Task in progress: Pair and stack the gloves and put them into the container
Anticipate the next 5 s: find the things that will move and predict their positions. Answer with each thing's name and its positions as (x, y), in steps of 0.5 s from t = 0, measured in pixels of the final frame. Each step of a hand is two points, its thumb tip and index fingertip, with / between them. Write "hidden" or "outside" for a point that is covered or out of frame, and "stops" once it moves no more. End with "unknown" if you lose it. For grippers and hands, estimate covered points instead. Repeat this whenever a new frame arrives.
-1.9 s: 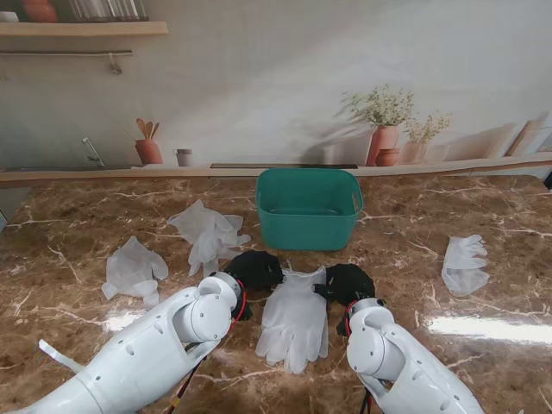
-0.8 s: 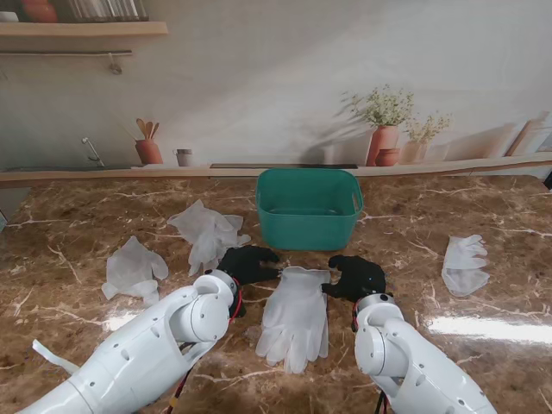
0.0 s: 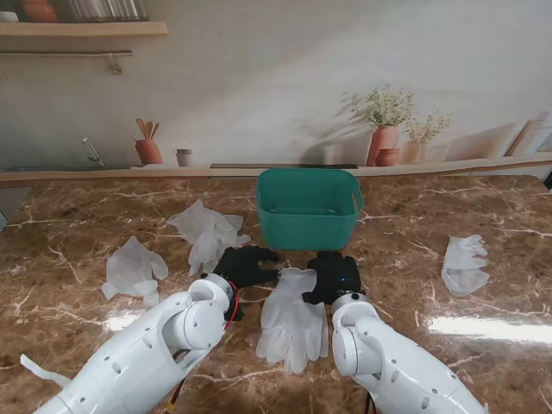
left black-gloved robot hand: (279, 274)/(279, 259) (275, 270)/(271, 253) (267, 265)/(264, 247) (259, 263)/(256, 245) (255, 262)/(252, 243) (253, 260)/(249, 241) (252, 259)/(248, 240) stops
right black-gloved robot hand: (304, 297)/(308, 265) (296, 295)/(298, 259) (295, 297)/(290, 267) (297, 296)/(290, 268) (300, 301)/(292, 274) (302, 309)/(293, 284) (290, 322)/(291, 303) (291, 316)/(289, 304) (299, 292)/(282, 279) (296, 319)/(262, 289) (292, 327)/(255, 296)

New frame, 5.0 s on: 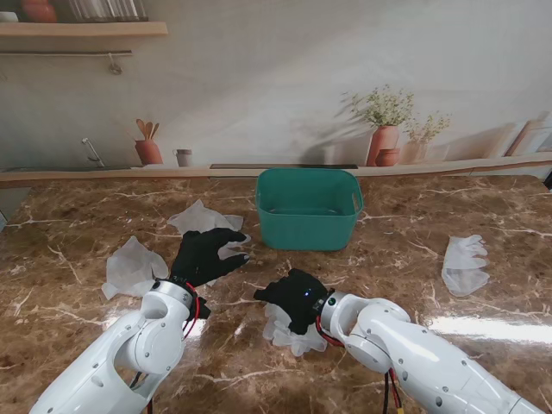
translucent white glove: (298, 323) (299, 326) (305, 317) (311, 308) (312, 305) (313, 301) (314, 298) (315, 241) (316, 195) (314, 184) (314, 192)
translucent white glove: (298, 325) (300, 329) (306, 319) (311, 310) (312, 306) (313, 303) (314, 299) (315, 242) (316, 196) (314, 185) (314, 194)
right black-gloved robot hand: (292, 327)/(255, 296) (294, 318)/(278, 310) (306, 314)/(292, 305) (317, 310)/(305, 301) (319, 310)/(305, 298) (320, 309)/(305, 296) (321, 308)/(305, 293) (322, 251)/(307, 236) (323, 205)/(308, 190) (321, 191)/(307, 177) (318, 192)/(305, 171)

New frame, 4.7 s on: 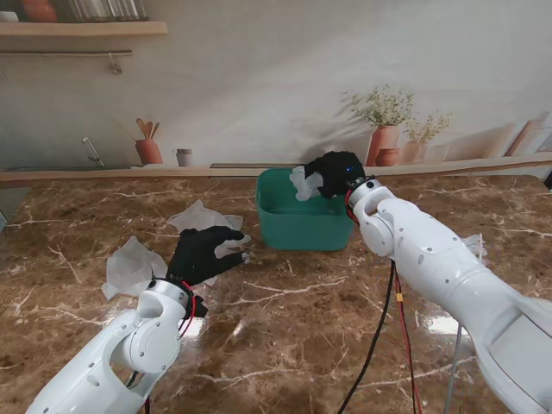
translucent white glove: (313, 183) (315, 198) (316, 216) stops
translucent white glove: (313, 184) (315, 201) (316, 216) stops
translucent white glove: (464, 265) (464, 265) (464, 265) hidden (464, 265) (464, 265) (463, 265) (456, 265) (439, 263) (416, 259) (383, 268)
left black-gloved robot hand: (248, 256)/(243, 236) (248, 257)/(242, 236) (248, 256)/(243, 236) (248, 255)/(246, 235) (253, 256)/(251, 237) (262, 258)/(260, 237) (265, 257)/(264, 237) (265, 256)/(264, 236) (264, 256)/(262, 235) (263, 256)/(261, 235) (265, 264)/(266, 238)
right black-gloved robot hand: (320, 190)/(305, 175) (317, 194)/(304, 169) (328, 187)/(318, 161) (396, 200)/(396, 173) (462, 242)/(471, 208) (465, 275)/(473, 237) (462, 280)/(468, 252) (453, 278)/(456, 258) (438, 271)/(438, 254) (419, 261)/(416, 246) (386, 260)/(385, 247)

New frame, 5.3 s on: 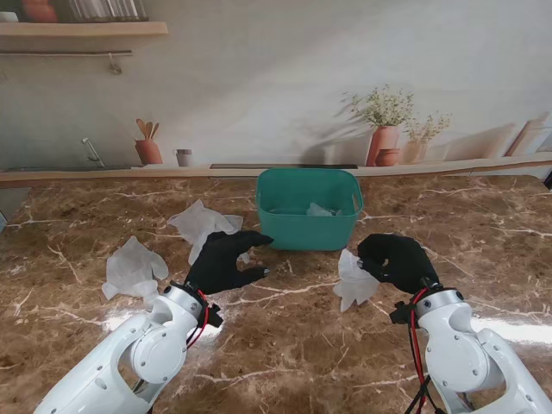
translucent white glove: (356, 279) (316, 296) (289, 306) (291, 303) (279, 302) (280, 293) (281, 293) (285, 292) (294, 296) (299, 309) (286, 327)
left black-gloved robot hand: (268, 272)/(273, 241) (272, 278)/(282, 246) (276, 284)/(287, 256) (278, 285)/(283, 269) (279, 273)/(280, 264) (276, 268)/(279, 259) (274, 269)/(276, 259) (270, 273)/(273, 264) (268, 286)/(274, 267) (271, 296)/(277, 274) (268, 307)/(270, 298)
right black-gloved robot hand: (359, 263)/(360, 252) (317, 276)/(317, 264) (290, 282)/(289, 270) (293, 276)/(292, 265) (292, 279)/(286, 268) (289, 292)/(290, 259) (299, 280)/(299, 260) (302, 268)/(302, 258) (299, 268)/(302, 259) (296, 283)/(302, 273) (294, 307)/(298, 297)

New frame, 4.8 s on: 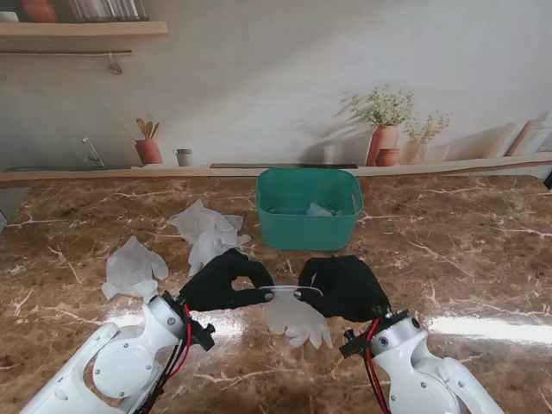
translucent white glove: (298, 316) (276, 341) (278, 362) (287, 347) (296, 328) (297, 323) stops
left black-gloved robot hand: (273, 296)/(273, 285) (264, 320)/(266, 311) (262, 337)/(264, 329) (275, 309)/(276, 301) (289, 283)/(289, 274) (287, 280)/(289, 271) (279, 277)/(285, 267) (256, 271)/(262, 256) (191, 255)/(193, 239) (146, 236)/(154, 224) (129, 234)/(138, 218)
right black-gloved robot hand: (295, 293)/(300, 284) (291, 321)/(295, 310) (283, 334)/(286, 323) (293, 305)/(297, 295) (306, 279)/(310, 270) (309, 275)/(311, 266) (313, 273)/(316, 259) (322, 271)/(327, 249) (326, 273)/(330, 249) stops

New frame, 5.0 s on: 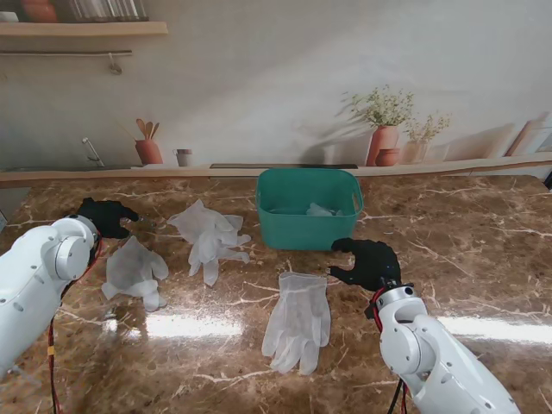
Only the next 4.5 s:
translucent white glove: (135, 273) (135, 273) (135, 273) (134, 275) (134, 278) (138, 283) (168, 281) (207, 284) (230, 288) (240, 291)
left black-gloved robot hand: (129, 234)/(138, 218) (129, 245)/(139, 235) (130, 248)/(141, 237) (126, 250)/(139, 235) (127, 255)/(133, 247) (135, 255)/(140, 248) (171, 254)/(173, 247) (207, 256)/(208, 249) (236, 264)/(238, 256) (249, 267)/(252, 260)
right black-gloved robot hand: (328, 270)/(332, 248) (328, 270)/(332, 248) (327, 271)/(331, 249) (327, 272)/(330, 250) (326, 273)/(329, 250) (325, 273)/(327, 251) (317, 275)/(318, 252) (294, 282)/(297, 249) (270, 287)/(276, 245) (260, 286)/(265, 256)

